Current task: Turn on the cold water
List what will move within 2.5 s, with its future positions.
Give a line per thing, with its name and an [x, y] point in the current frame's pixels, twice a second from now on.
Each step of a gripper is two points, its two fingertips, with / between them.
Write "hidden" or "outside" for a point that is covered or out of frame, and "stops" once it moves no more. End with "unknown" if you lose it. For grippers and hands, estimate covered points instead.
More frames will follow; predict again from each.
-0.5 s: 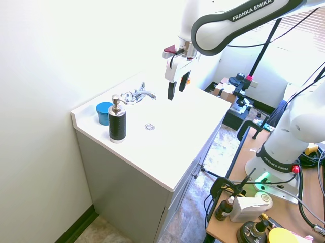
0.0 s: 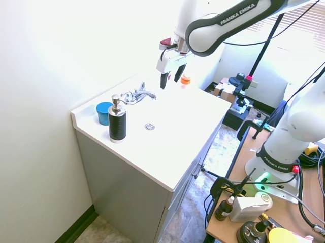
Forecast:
robot gripper: [162, 89]/[176, 82] [148, 74]/[163, 68] [143, 75]/[156, 69] [146, 78]/[160, 72] [149, 82]/[163, 75] [151, 84]/[166, 77]

